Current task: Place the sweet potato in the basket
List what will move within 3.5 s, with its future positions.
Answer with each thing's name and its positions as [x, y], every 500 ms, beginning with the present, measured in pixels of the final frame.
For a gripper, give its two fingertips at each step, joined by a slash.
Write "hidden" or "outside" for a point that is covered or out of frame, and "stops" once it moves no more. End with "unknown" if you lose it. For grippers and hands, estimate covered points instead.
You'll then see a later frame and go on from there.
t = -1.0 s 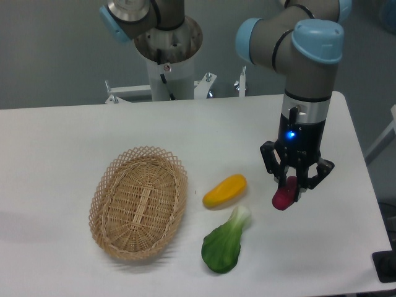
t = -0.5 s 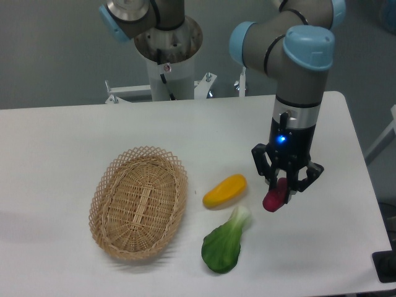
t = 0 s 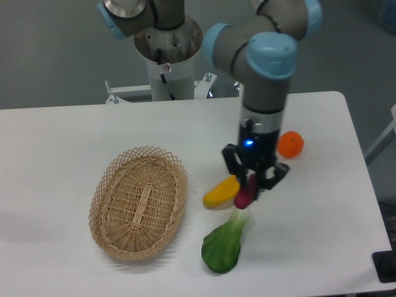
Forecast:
purple sweet potato: [247, 192] [191, 197] [159, 199] [140, 199] stops
gripper: [250, 197]/[240, 192] [190, 199]/[181, 195] [144, 211]/[136, 207] [141, 202]/[135, 196] [139, 204]/[134, 197] [144, 212]/[125, 191] [174, 216]/[148, 198] [240, 196]/[208, 179]

